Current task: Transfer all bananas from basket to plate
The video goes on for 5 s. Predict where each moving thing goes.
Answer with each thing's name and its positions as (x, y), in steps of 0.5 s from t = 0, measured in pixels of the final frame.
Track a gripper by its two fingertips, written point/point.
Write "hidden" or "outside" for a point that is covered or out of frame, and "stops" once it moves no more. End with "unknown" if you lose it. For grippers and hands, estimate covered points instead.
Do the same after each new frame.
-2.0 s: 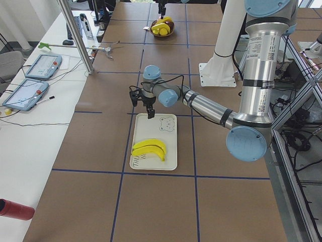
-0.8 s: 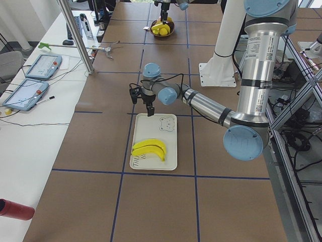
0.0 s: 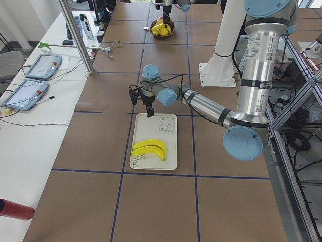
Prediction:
yellow banana: (160, 27) (160, 24) (160, 21) (155, 21) (149, 25) (157, 37) (162, 45) (164, 45) stops
robot's left gripper: (149, 117)/(145, 105) (149, 116)/(145, 105) (149, 115)/(145, 104) (147, 107)/(144, 96) (147, 86)/(144, 74) (150, 69)/(146, 56) (154, 60)/(150, 47) (160, 54)/(156, 41) (162, 53)/(158, 41) (163, 53)/(159, 41) (162, 52)/(159, 43)
robot's right gripper: (166, 28)/(164, 26) (166, 28)/(165, 27) (165, 22)/(164, 22) (160, 18)/(159, 18) (155, 26)/(154, 27) (158, 41)/(158, 41) (165, 47)/(164, 47) (168, 50)/(167, 49) (168, 49)/(168, 49) (170, 50)/(169, 50) (171, 49)/(170, 49)

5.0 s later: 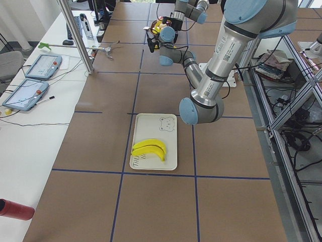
yellow banana: (166, 46) (164, 49) (162, 52) (160, 69) (159, 90) (157, 111) (155, 124) (152, 131) stops
robot's left gripper: (162, 52)/(159, 43) (161, 50)/(159, 46) (159, 53)/(158, 48) (154, 67)/(152, 63) (150, 88)/(149, 84) (151, 116)/(150, 112) (150, 128)/(148, 124) (148, 132)/(146, 128) (148, 131)/(144, 120) (148, 117)/(145, 104) (147, 112)/(144, 99)
robot's right gripper: (171, 49)/(170, 49) (172, 48)/(170, 48) (173, 45)/(170, 45) (173, 41)/(171, 41) (172, 38)/(170, 38) (172, 37)/(170, 37) (172, 37)/(170, 37) (171, 37)/(170, 36) (167, 33)/(166, 31) (164, 23)/(163, 20) (163, 15)/(160, 12)

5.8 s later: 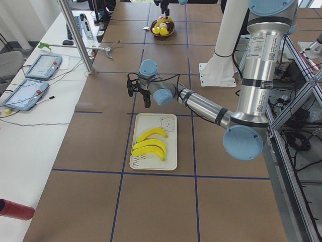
yellow banana: (164, 21) (164, 21) (163, 20) (160, 21) (155, 22) (151, 23) (155, 31) (163, 43) (166, 48) stops
robot's left gripper: (146, 106)/(144, 93) (146, 105)/(144, 92) (146, 105)/(144, 92) (145, 106)/(143, 93) (144, 103)/(143, 90) (145, 88)/(142, 75) (150, 67)/(145, 55) (158, 58)/(154, 46) (161, 56)/(156, 43) (162, 55)/(158, 43) (164, 55)/(160, 43)
robot's right gripper: (167, 20)/(163, 15) (168, 22)/(165, 17) (167, 22)/(166, 20) (166, 14)/(164, 12) (161, 9)/(159, 8) (155, 18)/(154, 18) (158, 34)/(158, 34) (165, 44)/(165, 44) (170, 46)/(169, 47) (172, 48)/(171, 48) (173, 48)/(172, 49)

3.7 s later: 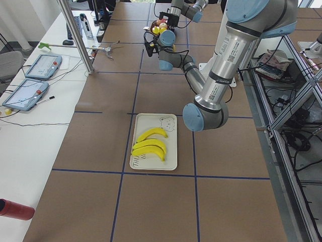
yellow banana: (166, 47) (167, 48) (168, 48) (168, 48) (166, 49) (165, 50) (161, 68) (156, 88) (152, 107) (152, 113) (152, 118)
robot's left gripper: (159, 57)/(155, 44) (161, 55)/(157, 43) (162, 55)/(158, 43) (163, 54)/(161, 45) (163, 52)/(161, 47) (160, 54)/(158, 49) (154, 69)/(152, 65) (149, 90)/(148, 86) (146, 112)/(146, 108) (147, 121)/(146, 117) (146, 125)/(143, 116)
robot's right gripper: (167, 45)/(166, 45) (171, 47)/(170, 48) (173, 48)/(172, 49) (173, 48)/(172, 49) (173, 47)/(172, 48) (175, 41)/(173, 43) (169, 37)/(169, 36) (157, 30)/(156, 25) (149, 20)/(147, 15) (147, 15)/(146, 10) (148, 11)/(146, 6)

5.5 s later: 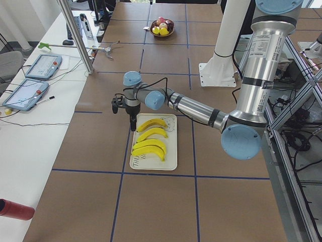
robot's left gripper: (133, 131)/(133, 119) (127, 146)/(129, 131) (127, 169)/(130, 151) (129, 170)/(132, 152) (134, 171)/(137, 152) stops
robot's right gripper: (152, 5)/(151, 1) (156, 5)/(156, 1) (158, 3)/outside (159, 3)/outside (162, 4)/(162, 0) (164, 2)/outside stops

